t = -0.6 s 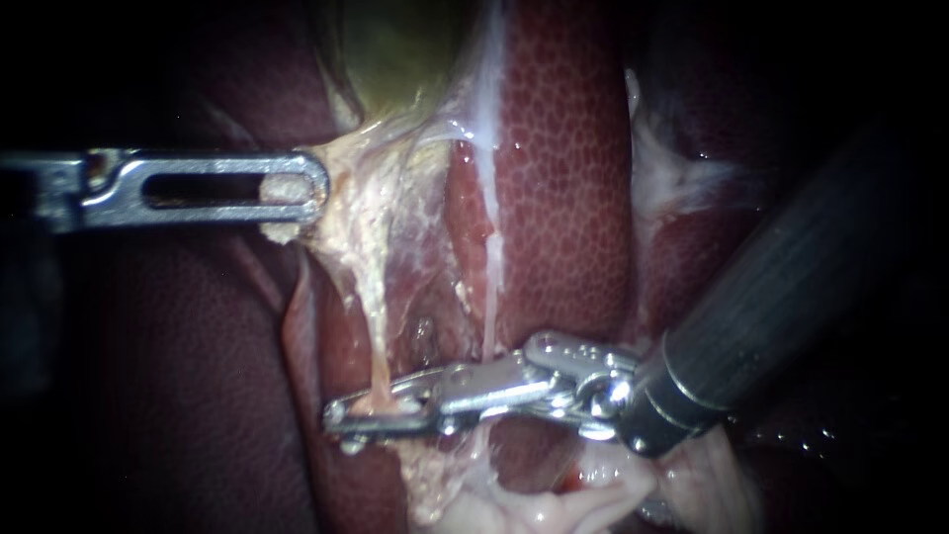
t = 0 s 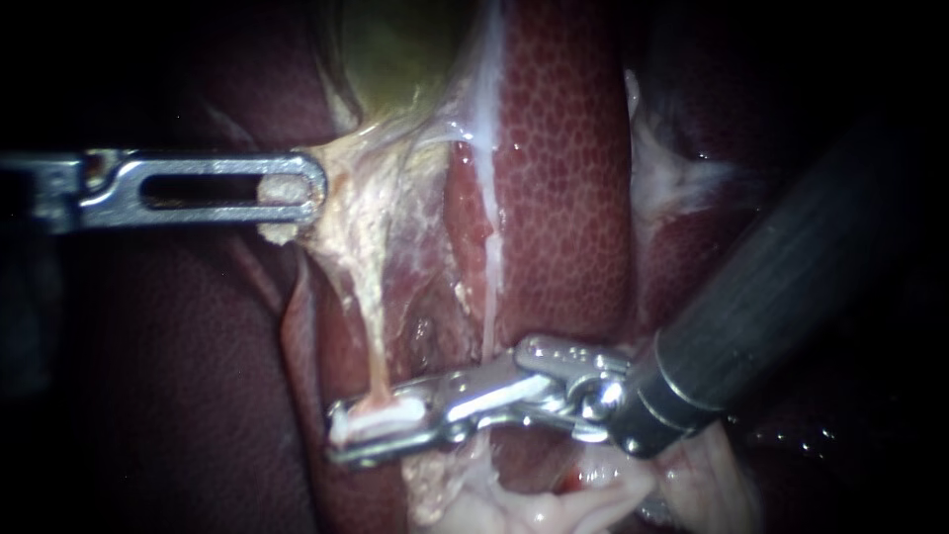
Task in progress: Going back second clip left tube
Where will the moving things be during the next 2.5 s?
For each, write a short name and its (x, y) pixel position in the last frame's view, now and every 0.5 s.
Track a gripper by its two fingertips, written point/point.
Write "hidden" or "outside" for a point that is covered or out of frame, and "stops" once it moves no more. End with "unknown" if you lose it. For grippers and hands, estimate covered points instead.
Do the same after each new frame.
white surgical clip: (377, 420) (381, 416) (386, 411) (394, 407) (412, 405) (427, 403)
yellowish cystic duct tissue: (356, 258) (356, 260) (357, 262) (363, 265) (390, 273) (412, 279)
left gripper: (323, 185)/(317, 197) (322, 187)/(316, 198) (321, 189)/(315, 199) (329, 192)/(322, 202) (370, 200)/(363, 210) (403, 206)/(396, 217)
right gripper: (332, 411)/(334, 457) (406, 363)/(413, 424) (479, 316)/(491, 390) (541, 276)/(557, 364) (553, 271)/(570, 365) (564, 267)/(580, 366)

